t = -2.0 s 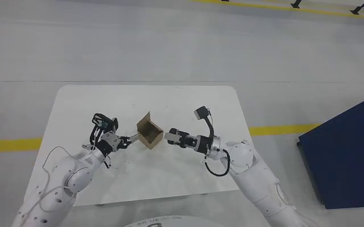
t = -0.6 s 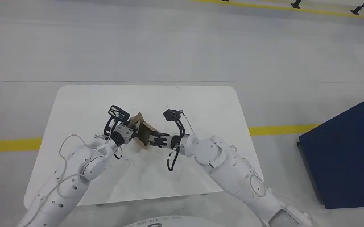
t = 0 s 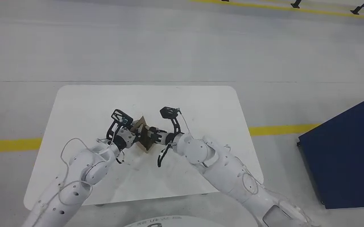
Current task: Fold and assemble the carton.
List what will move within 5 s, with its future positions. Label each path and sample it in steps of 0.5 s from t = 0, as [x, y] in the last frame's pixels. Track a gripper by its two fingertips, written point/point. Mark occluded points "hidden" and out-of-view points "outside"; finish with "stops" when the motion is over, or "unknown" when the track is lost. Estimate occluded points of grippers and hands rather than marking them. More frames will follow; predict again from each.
brown cardboard carton: [145, 135] [146, 137] [147, 137] [148, 138] [148, 139] [148, 138] [148, 139] [150, 140] [150, 142] [149, 143] [146, 146]
left gripper: [143, 125]/[139, 125] [144, 126]/[140, 126] [144, 127]/[140, 126] [144, 127]/[140, 127] [145, 128]/[141, 127] [145, 128]/[141, 127] [146, 129]/[142, 128] [146, 132]/[142, 131] [146, 136]/[142, 134] [145, 137]/[141, 135] [142, 140]/[138, 137]
right gripper: [145, 128]/[145, 135] [145, 131]/[144, 137] [139, 138]/[141, 142] [144, 132]/[145, 136] [150, 125]/[150, 130] [149, 128]/[148, 133] [148, 130]/[147, 135] [149, 131]/[148, 136] [149, 133]/[147, 137] [146, 135]/[145, 138] [142, 139]/[140, 142]

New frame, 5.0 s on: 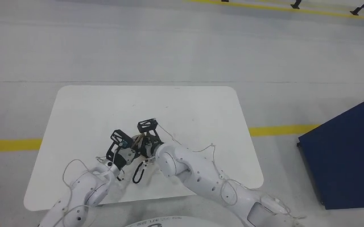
right gripper: [142, 139]/[140, 142] [140, 139]/[139, 142] [140, 139]/[139, 142] [139, 141]/[139, 145] [136, 142]/[137, 146] [138, 141]/[139, 145] [139, 145]/[140, 148] [141, 147]/[143, 150] [143, 147]/[145, 150] stops

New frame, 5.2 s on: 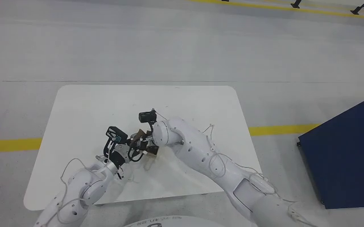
brown cardboard carton: [146, 146] [146, 147] [147, 147] [148, 147] [147, 145] [147, 144] [146, 142] [146, 142] [146, 141] [145, 140] [147, 138]
left gripper: [142, 137]/[138, 136] [142, 137]/[138, 136] [142, 137]/[138, 136] [142, 137]/[138, 135] [143, 138]/[134, 133] [145, 140]/[129, 130] [147, 142]/[123, 127] [142, 140]/[117, 124] [139, 138]/[114, 124] [142, 139]/[117, 125] [145, 140]/[121, 126]
right gripper: [144, 145]/[146, 149] [143, 148]/[145, 152] [152, 149]/[154, 150] [159, 149]/[161, 148] [157, 146]/[159, 146] [153, 143]/[154, 142] [148, 139]/[150, 138] [151, 150]/[154, 154] [148, 141]/[150, 145] [146, 136]/[148, 138] [146, 133]/[147, 135]

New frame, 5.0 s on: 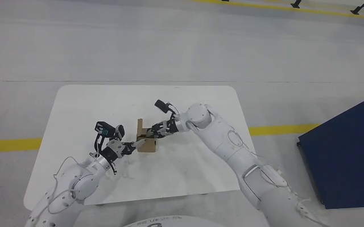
left gripper: [145, 140]/[121, 126] [145, 140]/[121, 125] [136, 135]/[111, 124] [127, 130]/[101, 122] [135, 130]/[111, 124] [141, 130]/[119, 126] [139, 131]/[123, 129] [138, 132]/[127, 130] [139, 130]/[131, 129] [144, 128]/[130, 124] [147, 126]/[131, 123]

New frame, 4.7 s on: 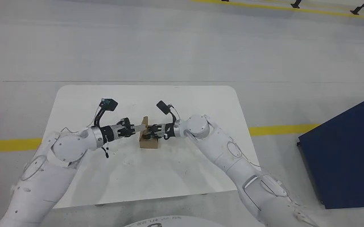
left gripper: [146, 127]/[129, 123] [148, 126]/[133, 123] [150, 125]/[137, 123] [146, 126]/[141, 128] [141, 130]/[138, 130] [142, 125]/[131, 123] [135, 127]/[118, 126] [143, 130]/[128, 130] [145, 129]/[129, 129] stops
right gripper: [144, 132]/[145, 136] [144, 132]/[145, 136] [144, 132]/[145, 136] [144, 132]/[145, 136] [144, 132]/[145, 136] [144, 132]/[145, 136] [144, 132]/[145, 136] [149, 131]/[150, 135] [160, 129]/[162, 134] stops

